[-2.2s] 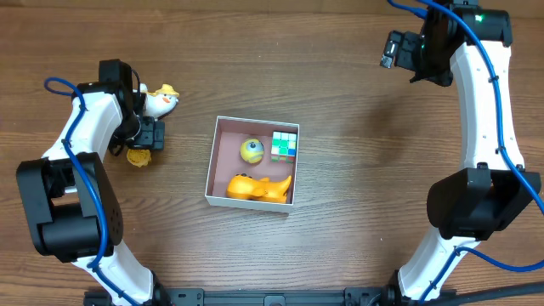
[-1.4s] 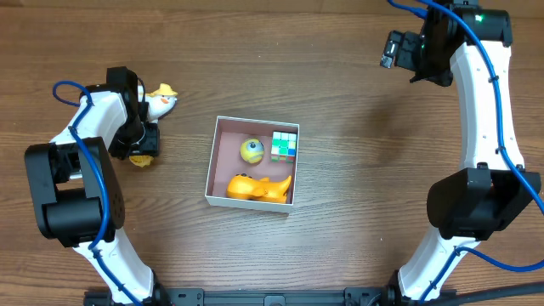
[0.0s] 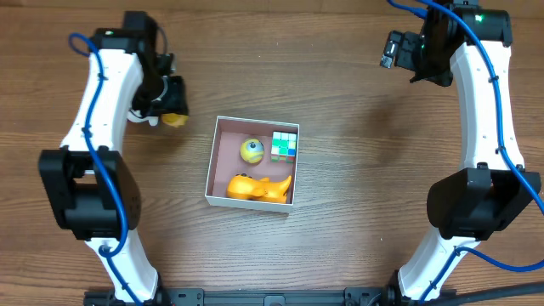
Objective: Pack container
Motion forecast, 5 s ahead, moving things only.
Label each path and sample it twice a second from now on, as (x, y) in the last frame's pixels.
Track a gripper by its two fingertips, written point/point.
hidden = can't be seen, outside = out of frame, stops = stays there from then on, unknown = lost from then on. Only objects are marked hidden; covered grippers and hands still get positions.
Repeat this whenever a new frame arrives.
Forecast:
round yellow orange-slice toy: (174, 116) (229, 99) (231, 122) (229, 140) (232, 145) (229, 148) (232, 142) (227, 140) stops
robot's left gripper: (167, 116)/(186, 113) (223, 95)/(243, 98) (224, 115)/(243, 124) (228, 130)/(244, 141) (226, 142)/(240, 154) (228, 139)/(242, 151) (230, 134)/(243, 146) (224, 133)/(237, 145) (221, 132)/(235, 144) (223, 130)/(236, 142) (221, 126)/(240, 143)

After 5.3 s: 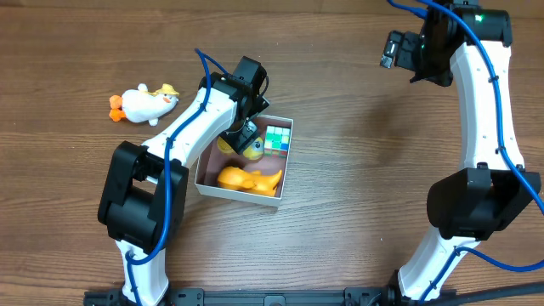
white plush duck: (145, 105) (145, 105) (145, 105) (145, 105) (145, 105) (145, 105) (145, 105) (146, 105) (149, 99) (153, 79) (178, 67)
white box with pink interior: (245, 158) (249, 145) stops
yellow ball with eye: (252, 148) (249, 135) stops
small puzzle cube: (277, 140) (273, 121) stops
orange rubber animal toy: (249, 181) (257, 167) stops
robot's left gripper: (217, 124)/(241, 145) (219, 110)/(244, 130) (221, 117)/(246, 135) (207, 82)/(243, 95) (101, 58)/(141, 52) (121, 74)/(151, 71) (129, 87)/(154, 85) (133, 89)/(157, 87) (146, 89)/(148, 89) (151, 83)/(151, 83) (176, 43)/(177, 43)

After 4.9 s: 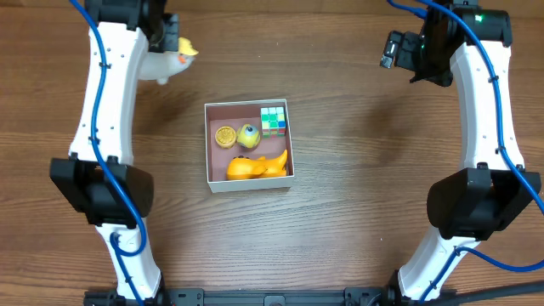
white plush duck: (157, 62) (225, 96) (256, 129) (262, 139) (256, 142) stops
robot's left gripper: (159, 43)/(159, 43) (235, 76)/(235, 76) (267, 111)/(268, 111) (263, 120)/(264, 120) (254, 119)/(255, 119) (249, 133)/(250, 133) (234, 133)/(264, 136) (239, 120)/(269, 123) (238, 120)/(268, 123) (229, 121)/(258, 125) (226, 127)/(253, 131)

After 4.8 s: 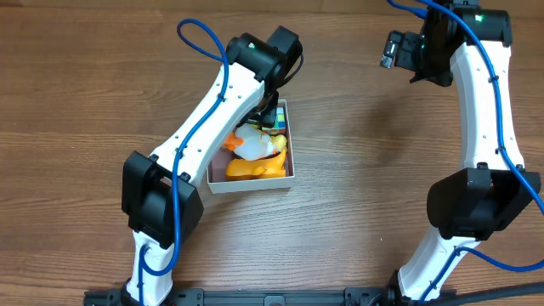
robot's left gripper: (230, 117)/(257, 121) (224, 135)/(250, 140) (218, 142)/(243, 147) (220, 136)/(246, 141) (222, 132)/(249, 137) (212, 84)/(257, 86) (140, 63)/(192, 54) (132, 60)/(187, 52) (54, 37)/(115, 12) (105, 148)/(153, 140) (133, 177)/(176, 174)

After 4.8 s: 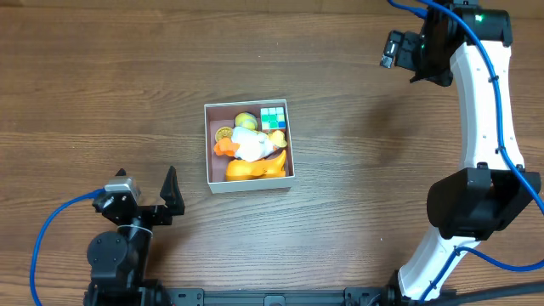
robot's right gripper: (383, 61)/(423, 74) (382, 61)/(423, 74) (382, 61)/(423, 74) (382, 61)/(422, 73) (381, 37)/(433, 42) (377, 147)/(422, 146) (360, 175)/(400, 171) (357, 180)/(397, 176) (365, 177)/(407, 174) stops

